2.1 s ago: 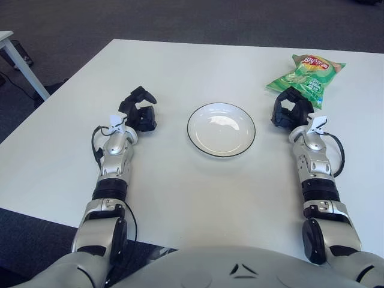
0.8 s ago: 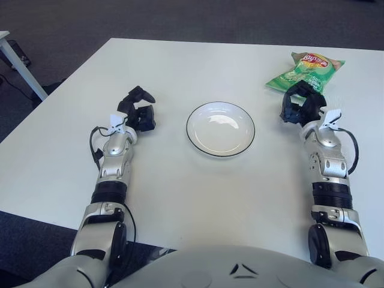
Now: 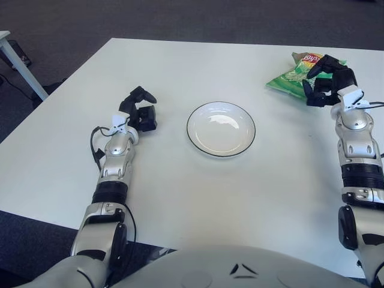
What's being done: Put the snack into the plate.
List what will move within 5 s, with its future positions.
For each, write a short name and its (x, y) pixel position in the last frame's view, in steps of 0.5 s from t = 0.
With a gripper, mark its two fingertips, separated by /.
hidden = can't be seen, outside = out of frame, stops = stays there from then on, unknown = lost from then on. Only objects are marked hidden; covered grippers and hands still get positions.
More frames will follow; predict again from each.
green chip bag: (307, 76) (307, 76) (307, 76) (306, 76) (306, 76) (305, 76) (300, 76) (296, 79) (294, 82) stops
right gripper: (304, 80)/(307, 77) (313, 73)/(320, 69) (313, 75)/(324, 65) (314, 82)/(323, 66) (313, 90)/(318, 70) (313, 98)/(313, 74) (310, 103)/(306, 78) (311, 107)/(300, 83) (319, 110)/(302, 87) (326, 107)/(308, 82) (332, 99)/(316, 72)

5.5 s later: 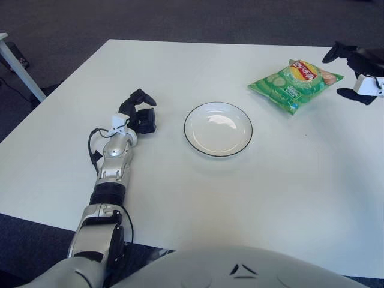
green chip bag: (293, 84) (293, 84) (293, 84) (292, 83) (288, 81) (284, 79) (287, 80) (294, 83) (300, 86) (300, 85) (296, 80)
left gripper: (152, 110)/(156, 105) (153, 110)/(157, 105) (154, 110)/(157, 105) (155, 110)/(158, 105) (156, 110)/(159, 105) (158, 111)/(161, 104) (160, 111)/(163, 104) (163, 112)/(165, 104) (165, 113)/(166, 104) (167, 114)/(168, 105) (169, 114)/(170, 105)
right gripper: (337, 91)/(323, 62) (322, 95)/(310, 65) (308, 99)/(296, 68) (298, 105)/(283, 73) (293, 109)/(277, 75) (286, 109)/(275, 75) (286, 108)/(277, 77) (291, 105)/(283, 79) (297, 102)/(289, 82) (301, 96)/(294, 75) (302, 89)/(297, 62)

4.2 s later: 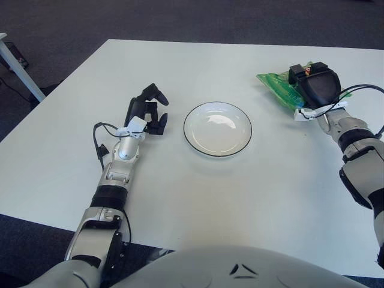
green chip bag: (302, 88) (298, 83) (294, 78) (288, 75) (279, 72) (274, 79) (292, 97) (312, 107) (316, 112) (315, 116) (304, 120)
right gripper: (301, 100)/(292, 82) (302, 93)/(295, 70) (302, 87)/(298, 58) (297, 84)/(292, 53) (291, 83)/(283, 49) (288, 88)/(273, 55) (306, 100)/(280, 75) (325, 106)/(290, 88) (336, 109)/(293, 93) (341, 112)/(293, 94) (329, 113)/(290, 81)

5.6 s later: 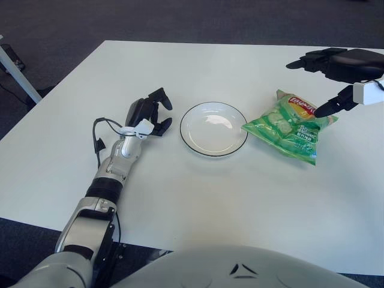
green chip bag: (292, 126) (290, 126) (290, 126) (290, 126) (290, 126) (290, 126) (290, 122) (290, 112) (286, 96) (280, 79) (262, 75)
left gripper: (171, 118)/(172, 110) (172, 120)/(172, 112) (174, 121)/(173, 112) (174, 122)/(173, 113) (175, 123)/(174, 113) (175, 124)/(175, 114) (176, 125)/(175, 114) (175, 125)/(175, 115) (175, 124)/(175, 114) (173, 119)/(172, 109) (166, 113)/(163, 106)
right gripper: (314, 115)/(286, 67) (313, 116)/(284, 70) (307, 124)/(269, 85) (310, 134)/(265, 102) (307, 137)/(262, 105) (303, 140)/(259, 109) (294, 133)/(263, 106) (291, 119)/(273, 96) (294, 107)/(275, 81) (295, 91)/(273, 62) (278, 87)/(253, 58)

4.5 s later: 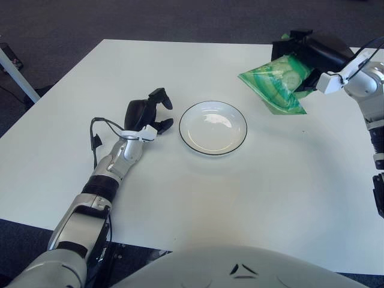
green chip bag: (280, 79) (262, 75) (242, 83) (226, 89) (220, 101) (221, 109) (221, 115) (220, 122) stops
left gripper: (173, 119)/(172, 109) (166, 113)/(163, 106) (164, 111)/(161, 103) (162, 109)/(159, 102) (162, 110)/(159, 102) (162, 110)/(160, 102) (163, 110)/(161, 103) (164, 111)/(162, 103) (166, 111)/(163, 103) stops
right gripper: (295, 91)/(273, 62) (278, 87)/(253, 58) (260, 92)/(231, 66) (245, 97)/(213, 73) (239, 105)/(206, 85) (238, 113)/(205, 92) (238, 122)/(203, 98) (239, 131)/(198, 106) (242, 134)/(196, 100) (243, 131)/(196, 97) (249, 118)/(204, 79)

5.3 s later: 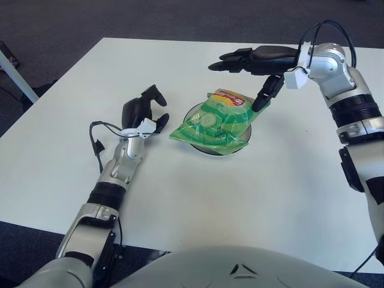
left gripper: (168, 113)/(166, 106) (168, 113)/(166, 105) (168, 113)/(166, 105) (167, 113)/(165, 104) (164, 112)/(164, 103) (162, 111)/(162, 103) (160, 110)/(161, 103) stops
right gripper: (253, 110)/(208, 68) (260, 106)/(227, 62) (268, 101)/(247, 56) (273, 98)/(264, 57) (272, 100)/(274, 84) (274, 103)/(281, 92) (276, 105)/(285, 95) (273, 106)/(277, 99) (272, 105)/(273, 100) (272, 105)/(272, 101) (270, 107)/(269, 103)

